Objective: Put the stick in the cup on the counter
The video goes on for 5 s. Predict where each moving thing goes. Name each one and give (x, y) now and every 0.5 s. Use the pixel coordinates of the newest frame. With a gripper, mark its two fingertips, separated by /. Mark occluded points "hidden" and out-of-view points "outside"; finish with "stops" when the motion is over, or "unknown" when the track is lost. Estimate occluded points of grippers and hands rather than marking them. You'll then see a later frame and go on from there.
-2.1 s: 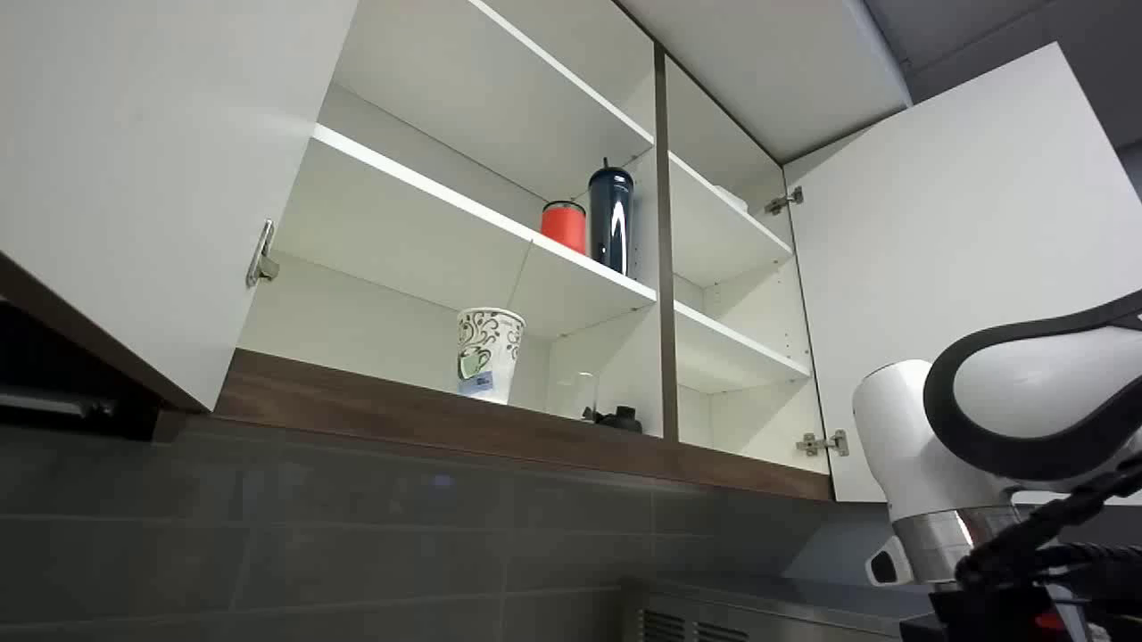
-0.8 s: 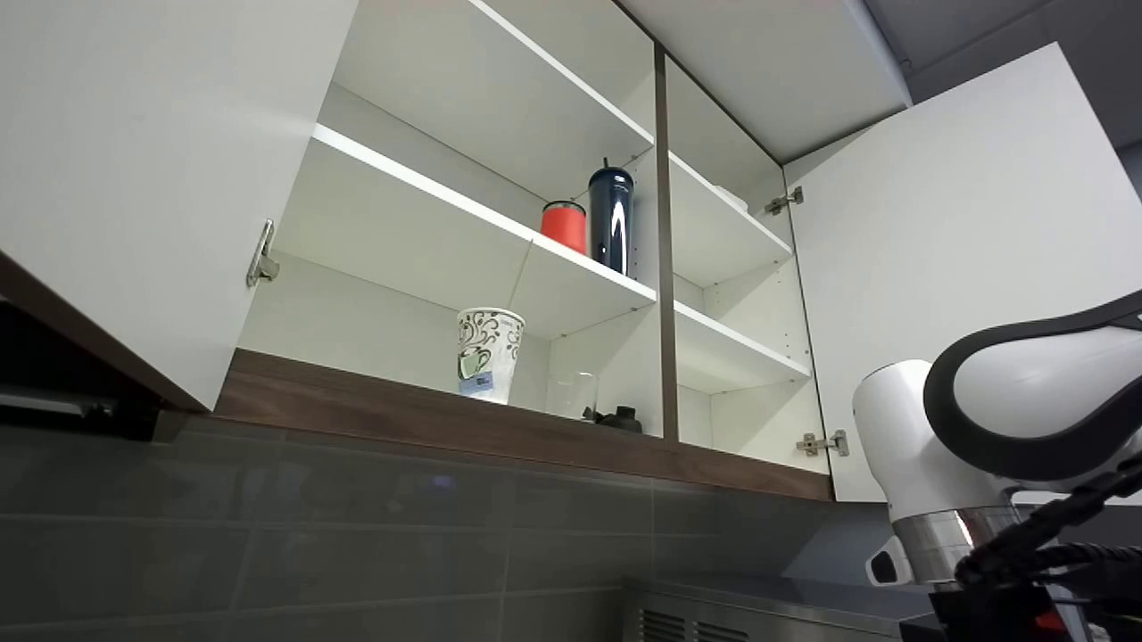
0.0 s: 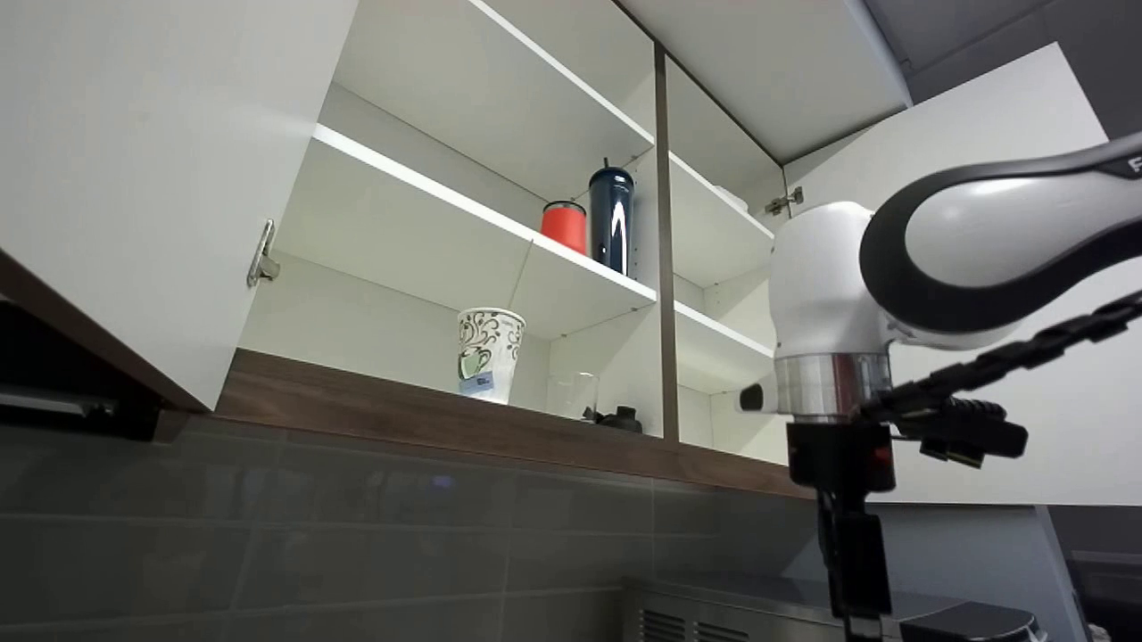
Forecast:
patterned paper cup: (487, 357) (487, 357) (487, 357) (487, 357) (487, 357) (487, 357) (487, 357) (487, 357) (487, 357) (466, 362) (453, 364)
thin wooden stick: (505, 316) (505, 316) (505, 316) (505, 316) (505, 316) (505, 316) (505, 316) (505, 316) (505, 316) (487, 326) (440, 329)
gripper: (848, 625)/outside (840, 615)/outside (751, 466)/(744, 481) (654, 338)/(633, 325) (646, 338)/(623, 325) (595, 302)/(558, 278) (560, 263)/(517, 230) (542, 261)/(502, 231) (520, 256)/(505, 245) (523, 253)/(511, 245) (543, 261)/(503, 236)

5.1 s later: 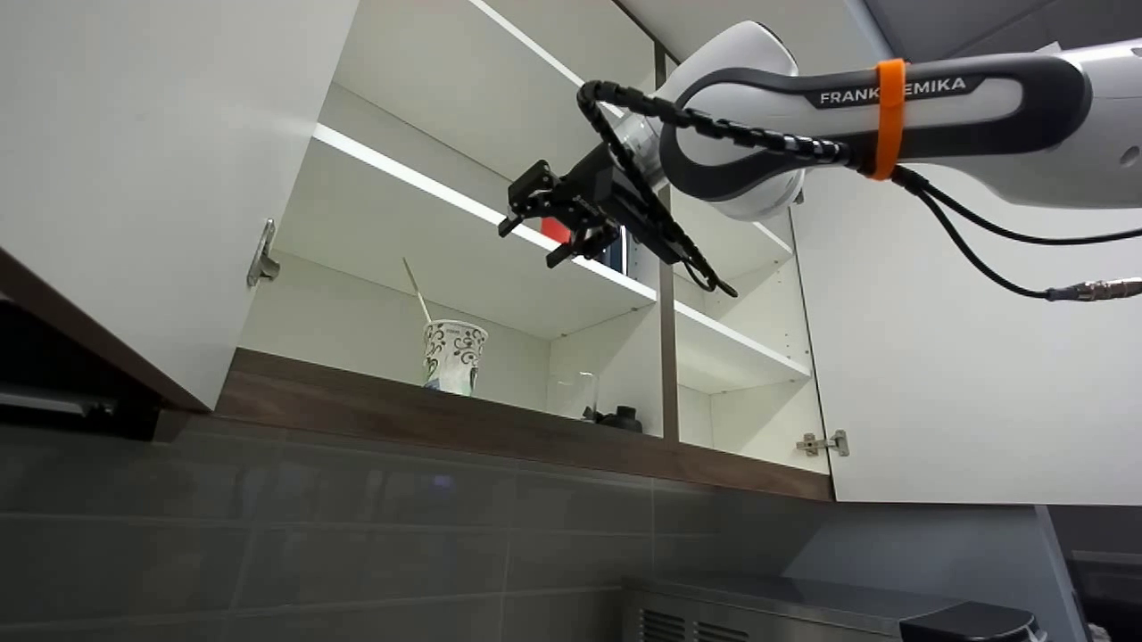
patterned paper cup: (451, 364) (451, 364) (451, 364) (451, 364) (451, 364) (451, 364) (451, 364) (453, 363) (457, 360) (472, 364) (484, 364)
thin wooden stick: (434, 330) (434, 330) (434, 330) (434, 330) (434, 330) (434, 330) (434, 330) (436, 328) (443, 323) (468, 324) (479, 326)
gripper: (545, 261)/(502, 234) (547, 279)/(497, 250) (554, 304)/(501, 275) (498, 283)/(444, 244) (498, 287)/(444, 249) (530, 322)/(476, 291) (525, 333)/(473, 299) (505, 349)/(463, 322) (503, 344)/(489, 336) (512, 332)/(512, 332) (519, 334)/(518, 334)

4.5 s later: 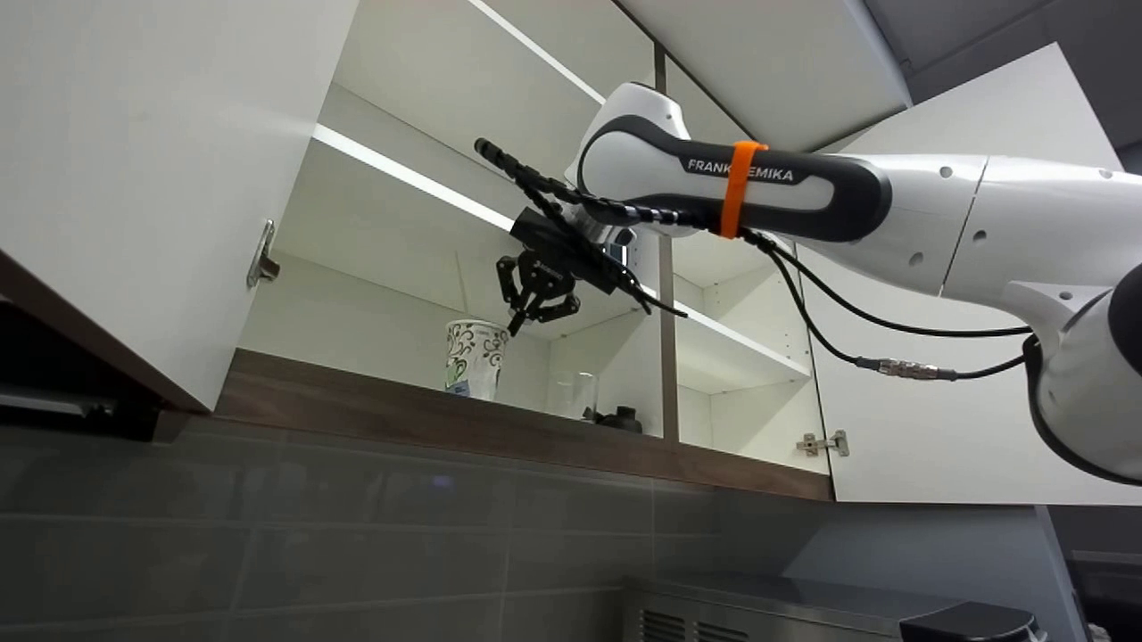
patterned paper cup: (473, 364) (485, 364) (499, 362) stops
thin wooden stick: (469, 325) (480, 326) (491, 323) (498, 327) stops
gripper: (512, 332)/(512, 332) (520, 334)/(520, 334) (537, 328)/(537, 328) (545, 335)/(527, 325) (564, 326)/(518, 300) (561, 309)/(514, 274) (551, 289)/(511, 245) (529, 278)/(496, 229) (507, 268)/(480, 222) stops

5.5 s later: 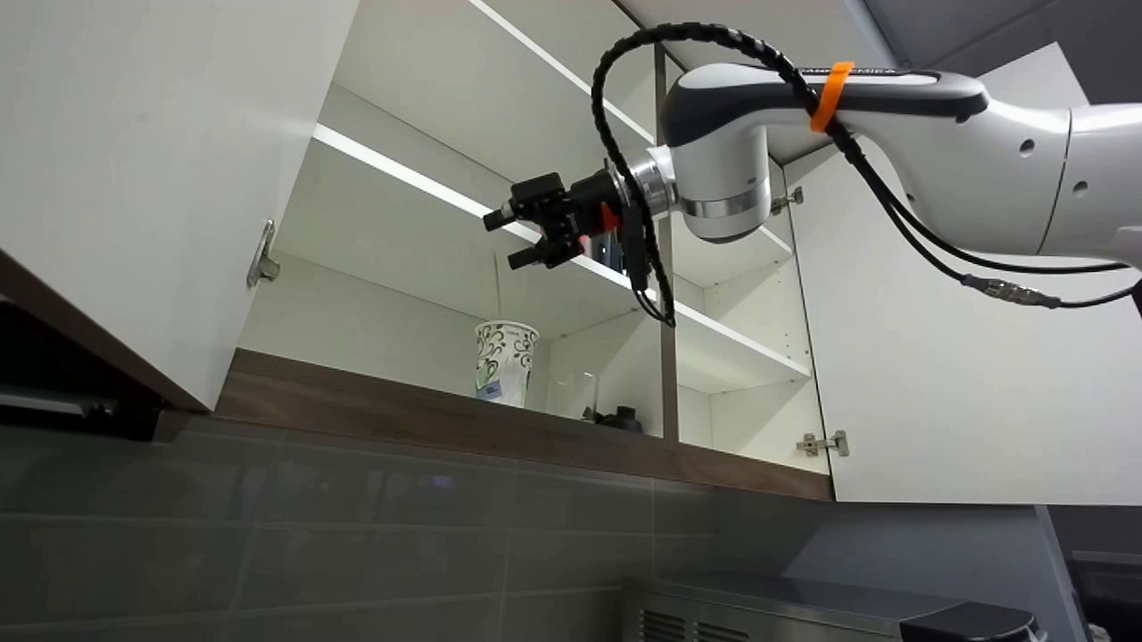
gripper: (508, 264)/(484, 228) (505, 262)/(483, 231) (505, 263)/(488, 242) (494, 275)/(479, 258) (485, 270)/(483, 268) (489, 276)/(481, 268) (497, 284)/(477, 268) (479, 285)/(473, 282) (481, 276)/(479, 275) (480, 274)/(478, 273) (473, 269)/(471, 268)

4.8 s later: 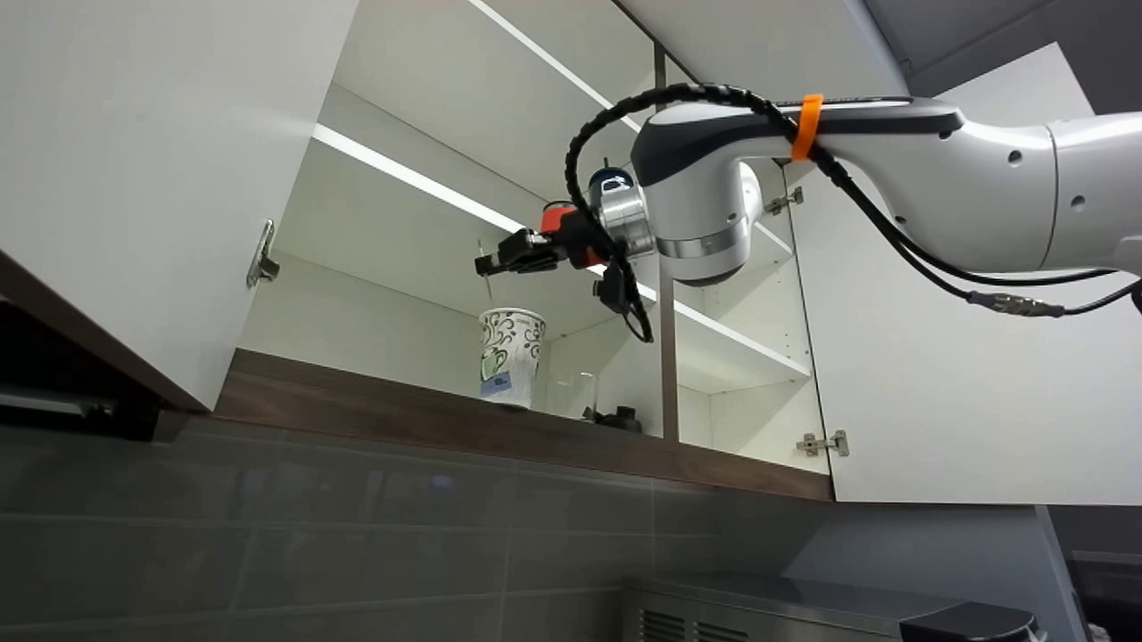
thin wooden stick: (494, 319) (488, 318) (482, 318) (483, 304) (488, 282) (489, 276) (489, 276) (489, 273) (491, 269) (491, 258) (491, 247)
gripper: (478, 271)/(476, 270) (467, 269)/(465, 268) (462, 271)/(460, 271) (456, 269)/(454, 269) (466, 222)/(464, 223) (465, 225)/(463, 226) (464, 225)/(463, 226) (465, 223)/(463, 223) (467, 220)/(465, 221) (468, 209)/(466, 209) (466, 197)/(465, 198)

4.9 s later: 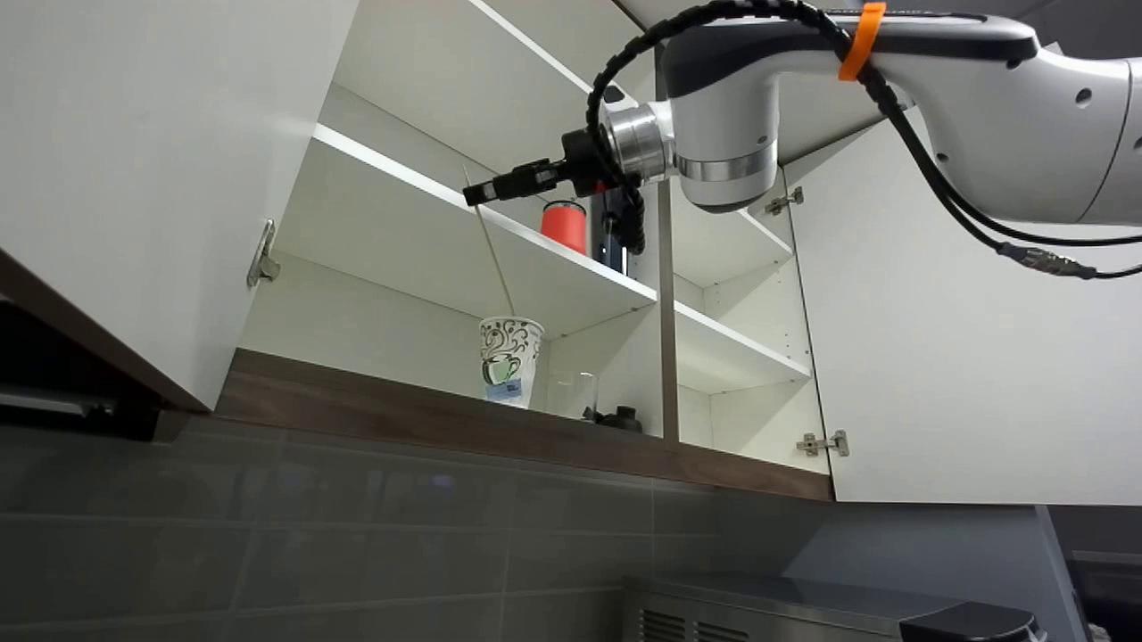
thin wooden stick: (491, 248) (496, 237) (501, 212) (509, 196) (536, 216) (573, 241) (612, 313) (630, 367) (632, 402) (635, 437) (637, 465)
gripper: (466, 200)/(464, 201) (470, 186)/(469, 187) (475, 164)/(475, 165) (485, 143)/(484, 143) (509, 158)/(508, 157) (540, 194)/(539, 192) (552, 270)/(551, 268) (560, 320)/(558, 318) (561, 324)/(559, 321) (564, 377)/(564, 375) (565, 419)/(566, 418)

